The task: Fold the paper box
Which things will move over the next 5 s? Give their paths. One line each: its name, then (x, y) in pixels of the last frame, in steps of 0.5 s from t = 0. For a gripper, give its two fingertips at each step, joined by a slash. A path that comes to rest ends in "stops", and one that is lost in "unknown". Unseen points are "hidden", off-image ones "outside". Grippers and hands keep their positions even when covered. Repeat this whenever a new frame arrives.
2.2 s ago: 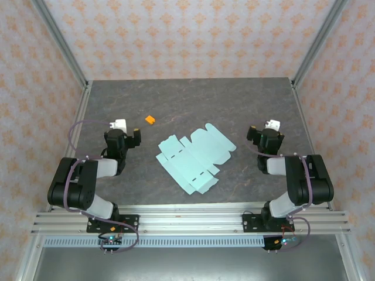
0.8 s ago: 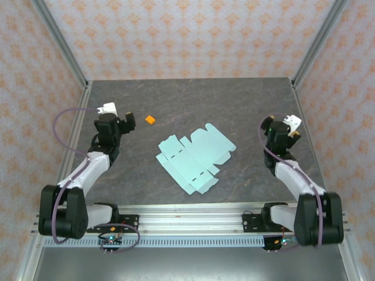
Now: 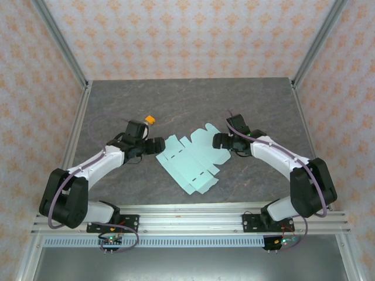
light blue paper box blank: (195, 157) (195, 157) (195, 154) (196, 137) (193, 114) (194, 112) (196, 118) (197, 120) (197, 110) (195, 94) (194, 94)
robot's left gripper: (145, 147)/(162, 144) (154, 155)/(165, 153) (160, 158)/(166, 157) (168, 131)/(168, 131) (167, 105)/(167, 105) (168, 100)/(168, 100) (173, 103)/(173, 103) (171, 96)/(175, 101) (142, 101)/(158, 103) (151, 93)/(164, 93) (161, 82)/(166, 83)
robot's right gripper: (218, 142)/(236, 144) (216, 145)/(234, 146) (214, 144)/(231, 145) (205, 125)/(221, 122) (201, 109)/(213, 99) (204, 105)/(213, 87) (193, 105)/(196, 90) (195, 107)/(196, 107) (214, 90)/(215, 90) (217, 85)/(218, 85) (218, 85)/(218, 85)

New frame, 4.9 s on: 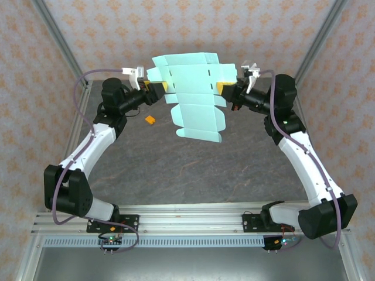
light blue paper box blank: (194, 93) (195, 98) (192, 119) (189, 120) (192, 124) (192, 125) (192, 124) (192, 124) (192, 125) (192, 126) (193, 129)
robot's left gripper: (159, 82)/(166, 83) (165, 90)/(165, 90) (165, 106)/(165, 106) (165, 112)/(166, 112) (166, 114)/(166, 114) (166, 114)/(166, 115) (166, 114)/(166, 114) (166, 114)/(166, 114) (166, 114)/(166, 114) (165, 111)/(166, 116) (152, 104)/(161, 113)
robot's right gripper: (218, 84)/(218, 84) (218, 89)/(219, 89) (220, 104)/(230, 92) (210, 109)/(216, 92) (210, 115)/(211, 104) (210, 114)/(211, 107) (211, 112)/(212, 104) (211, 108)/(211, 104) (211, 105)/(211, 105) (213, 104)/(213, 104) (215, 112)/(215, 112)

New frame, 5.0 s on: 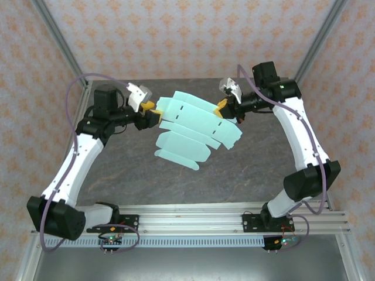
light blue paper box blank: (194, 128) (185, 139) (188, 142) (191, 146) (194, 139) (192, 140) (191, 141) (190, 142) (192, 146) (195, 149) (196, 147)
robot's left gripper: (154, 105)/(162, 113) (130, 106)/(143, 108) (144, 118)/(156, 118) (150, 124)/(165, 127) (166, 116)/(171, 120) (173, 120)/(173, 120) (173, 119)/(173, 119) (173, 117)/(173, 118) (172, 117)/(173, 118) (157, 112)/(165, 115) (178, 138)/(183, 138)
robot's right gripper: (215, 112)/(215, 112) (207, 122)/(207, 122) (204, 125)/(204, 125) (207, 127)/(207, 127) (210, 121)/(210, 121) (211, 121)/(211, 121) (211, 122)/(211, 122) (210, 119)/(210, 119) (211, 118)/(211, 118) (214, 127)/(214, 126) (215, 129)/(215, 129)

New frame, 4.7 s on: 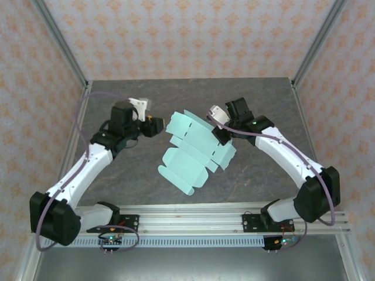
light blue paper box blank: (196, 150) (196, 143) (197, 143) (197, 143) (196, 144) (196, 144) (197, 144) (197, 144) (197, 145) stops
robot's left gripper: (154, 120)/(163, 121) (190, 145)/(192, 145) (196, 140)/(198, 140) (196, 142)/(198, 142) (197, 144)/(198, 144) (199, 141)/(200, 141) (198, 144)/(199, 144) (201, 142)/(202, 142) (203, 140)/(203, 140) (200, 139)/(201, 139) (186, 144)/(190, 144)
robot's right gripper: (215, 131)/(215, 131) (217, 126)/(217, 126) (217, 126)/(217, 126) (217, 127)/(217, 127) (216, 129)/(216, 129) (217, 129)/(217, 129) (217, 129)/(217, 129) (216, 130)/(216, 130) (211, 135)/(211, 135) (208, 136)/(208, 136) (213, 135)/(213, 135)

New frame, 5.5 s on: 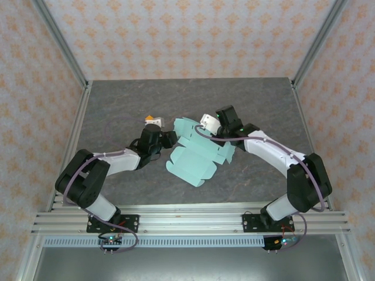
light blue paper box blank: (199, 149) (202, 147) (202, 147) (202, 148) (201, 148) (200, 148) (199, 146) (198, 139) stops
robot's left gripper: (168, 135)/(174, 134) (177, 117)/(185, 119) (180, 120)/(187, 123) (178, 116)/(186, 119) (182, 115)/(188, 119) (183, 116)/(187, 119) (188, 118)/(192, 120) (191, 112)/(196, 113) (176, 120)/(185, 123) (172, 133)/(181, 135) (178, 128)/(186, 130)
robot's right gripper: (214, 131)/(214, 131) (216, 127)/(216, 127) (215, 126)/(215, 126) (214, 126)/(214, 126) (213, 126)/(213, 126) (213, 127)/(213, 127) (213, 124)/(213, 124) (213, 120)/(213, 120) stops

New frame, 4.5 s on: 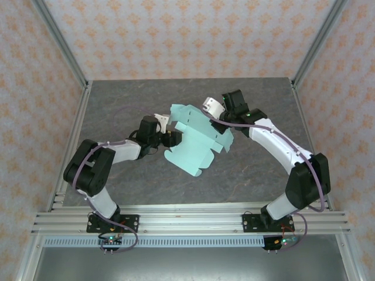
robot's left gripper: (172, 133)/(181, 135) (178, 128)/(186, 130) (185, 130)/(190, 131) (188, 131)/(193, 133) (190, 133)/(195, 135) (192, 132)/(196, 134) (188, 132)/(194, 134) (161, 120)/(170, 122) (166, 119)/(175, 122) (175, 119)/(176, 119) (176, 121)/(176, 121)

